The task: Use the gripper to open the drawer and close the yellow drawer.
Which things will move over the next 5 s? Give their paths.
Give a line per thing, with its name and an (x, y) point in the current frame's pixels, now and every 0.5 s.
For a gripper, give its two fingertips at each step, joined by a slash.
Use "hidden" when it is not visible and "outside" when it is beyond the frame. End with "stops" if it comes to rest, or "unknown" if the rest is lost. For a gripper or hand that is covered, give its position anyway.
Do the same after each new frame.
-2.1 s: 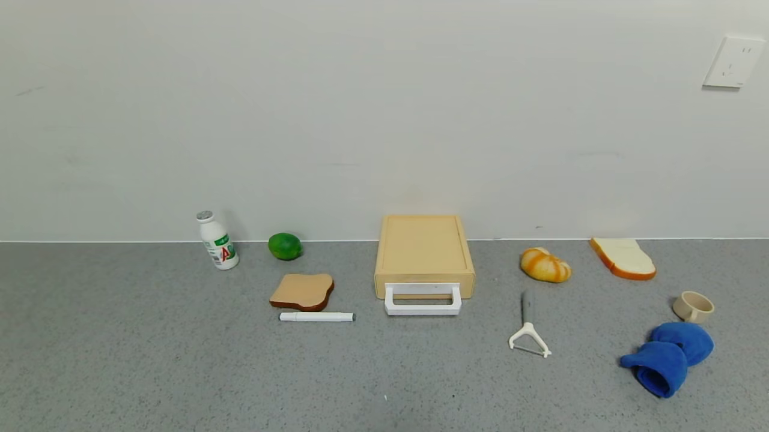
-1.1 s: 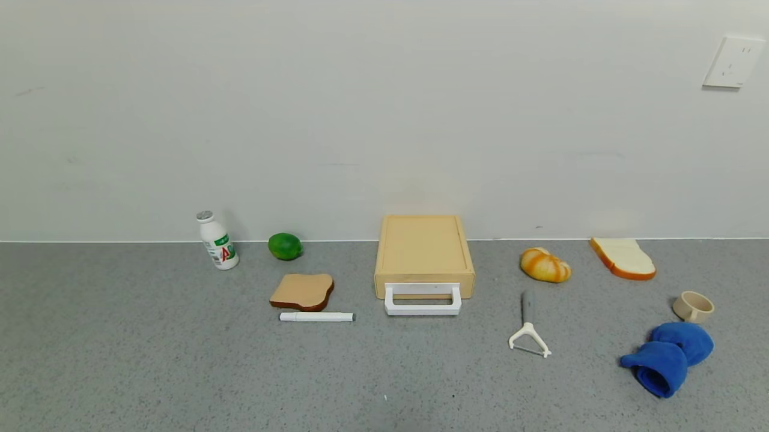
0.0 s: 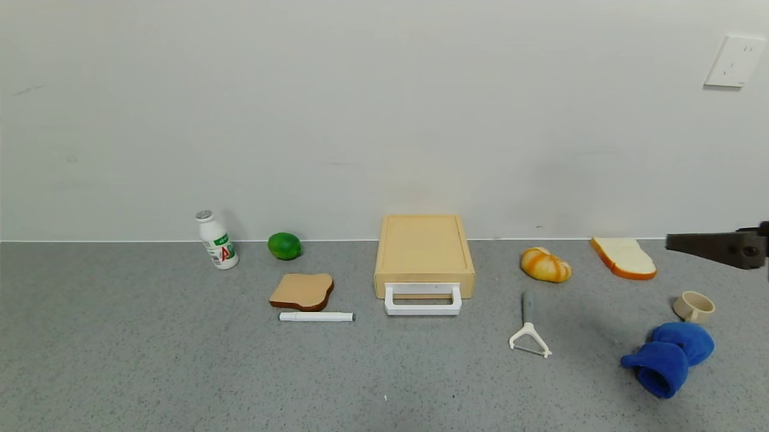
robot's right gripper: (674, 246)/(743, 240) (540, 249)/(601, 243) (453, 274)/(510, 263) (430, 289)/(483, 280) (440, 295)/(463, 291) (441, 290)/(444, 289) (435, 291)/(438, 291) (439, 297)/(442, 297) (441, 299)/(443, 299) (443, 304)/(445, 304) (448, 319)/(451, 318)

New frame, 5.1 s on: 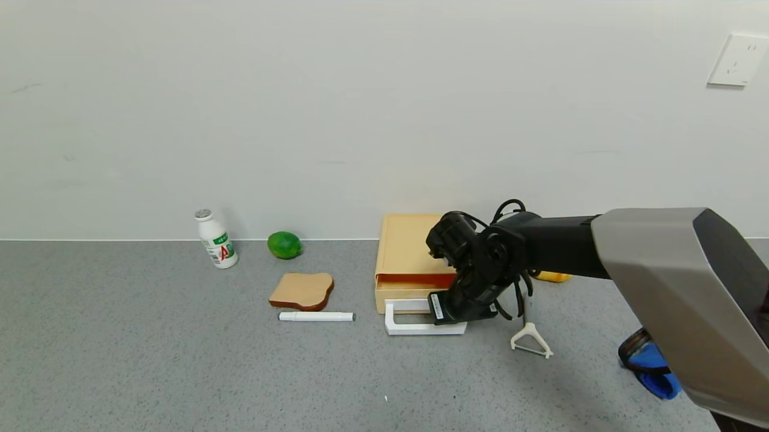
yellow drawer with white handle: (425, 280) (426, 291) (427, 303) (429, 316) (427, 329) stops
robot's right gripper: (451, 323)/(453, 322) (452, 336)/(454, 336) (458, 357)/(461, 356) (461, 373)/(464, 373) (461, 389)/(465, 388) (457, 389)/(461, 388) (479, 374)/(483, 374) (542, 330)/(545, 329) (627, 323)/(629, 322) (687, 365)/(688, 362) (693, 371)/(694, 368)

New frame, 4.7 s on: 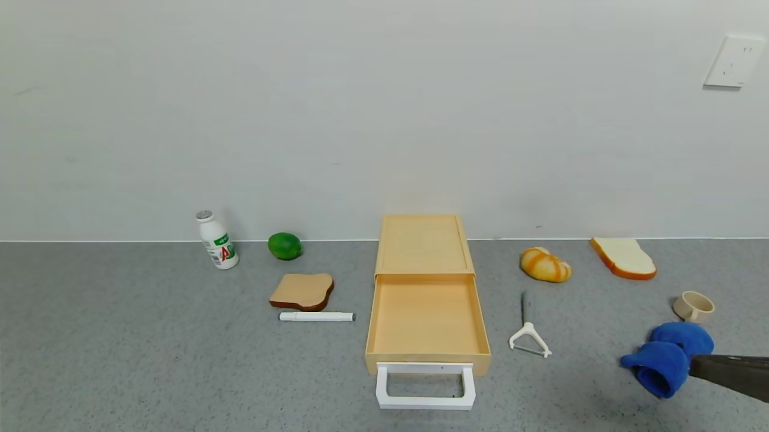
robot's right gripper: (692, 368)/(692, 365) (693, 370)/(694, 367) (652, 292)/(652, 291) (536, 281)/(539, 280) (472, 340)/(476, 339) (448, 366)/(451, 365) (439, 376)/(442, 375) (443, 380)/(446, 379) (441, 406)/(444, 405) (435, 427)/(439, 425) outside

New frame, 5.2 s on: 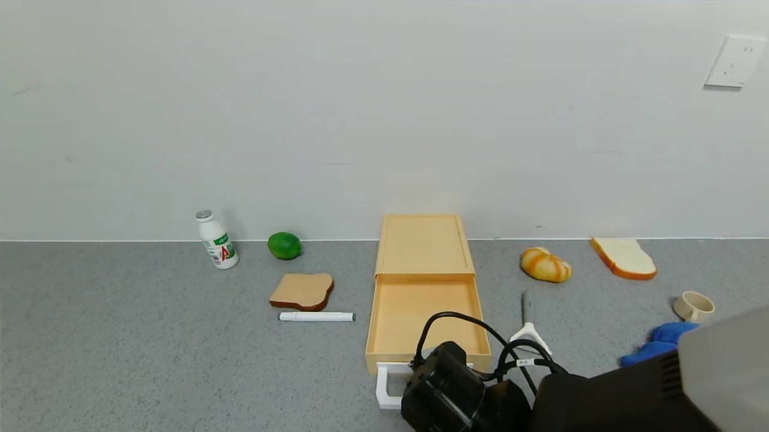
yellow drawer with white handle: (427, 334) (427, 334) (426, 331) (425, 321) (425, 306) (425, 289) (424, 275) (424, 268) stops
robot's right gripper: outside (432, 425)/(435, 424) (431, 413)/(434, 412) (430, 397)/(434, 396) (430, 377)/(433, 376) (426, 349)/(429, 349) (427, 327)/(430, 327) (428, 316)/(431, 316) (429, 313)/(432, 313) (430, 310)/(433, 310) (449, 289)/(452, 288)

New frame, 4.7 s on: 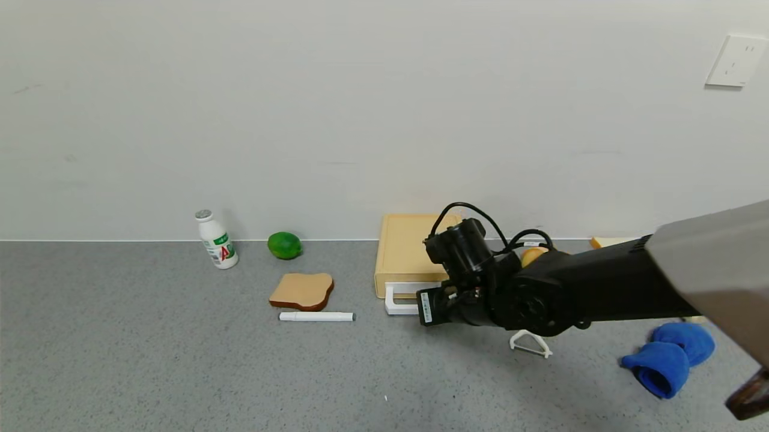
robot's right gripper: (432, 305)/(435, 305) (463, 280)/(466, 280) (523, 274)/(533, 269) (555, 293)/(587, 276) (661, 304)/(704, 281) outside outside outside outside outside outside

